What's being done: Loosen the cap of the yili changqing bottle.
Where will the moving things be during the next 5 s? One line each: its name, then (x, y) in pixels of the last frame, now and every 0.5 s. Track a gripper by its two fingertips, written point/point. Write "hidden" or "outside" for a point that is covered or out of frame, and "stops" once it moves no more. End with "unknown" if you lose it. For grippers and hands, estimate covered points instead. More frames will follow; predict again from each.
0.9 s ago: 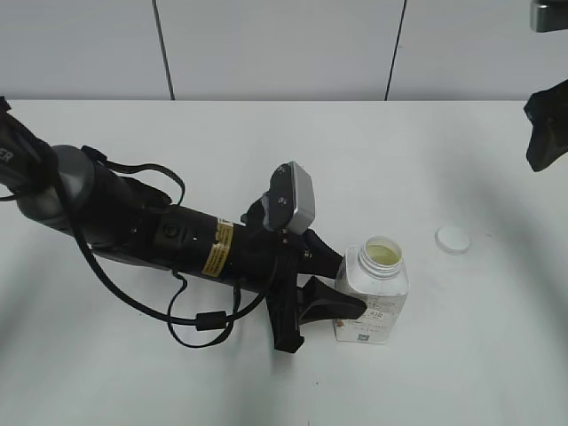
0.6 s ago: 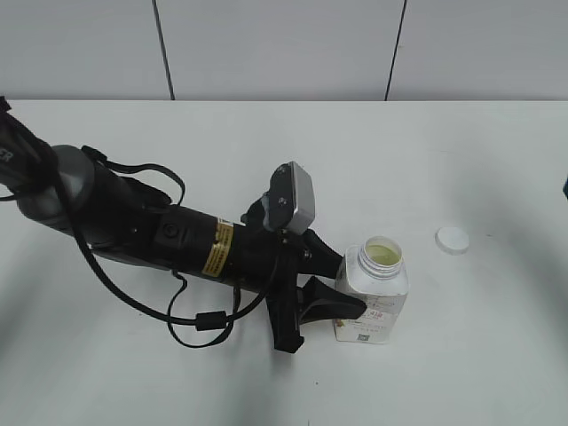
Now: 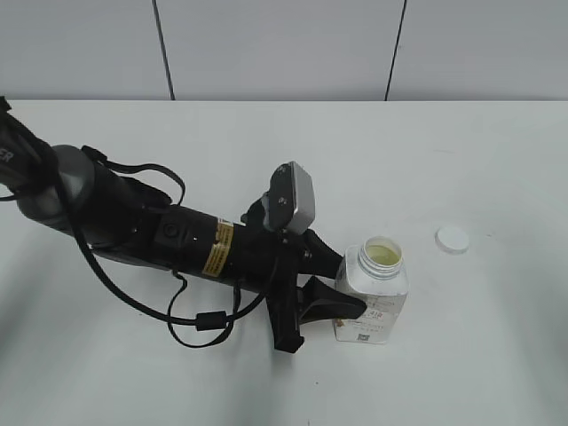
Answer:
robot's left gripper: (361, 284)/(365, 311) (361, 284)/(365, 311) (361, 284)/(365, 311) (361, 285)/(364, 311) (361, 285)/(365, 311) (361, 285)/(365, 311) (361, 285)/(365, 311) (361, 285)/(365, 311) (357, 278)/(359, 331) (287, 198)/(292, 242) (157, 65)/(191, 101)

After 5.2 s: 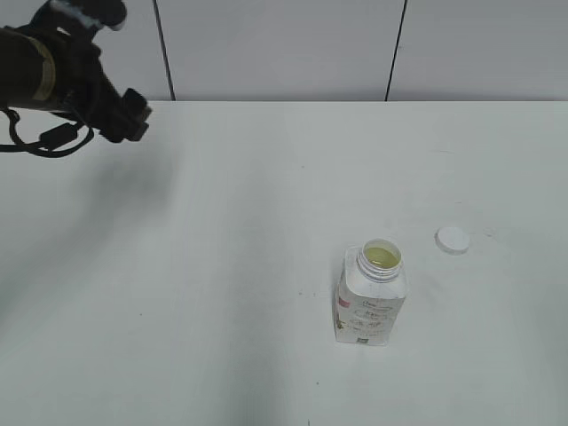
robot's left gripper: (94, 72)/(137, 102) (15, 132)/(68, 154) outside outside outside stops

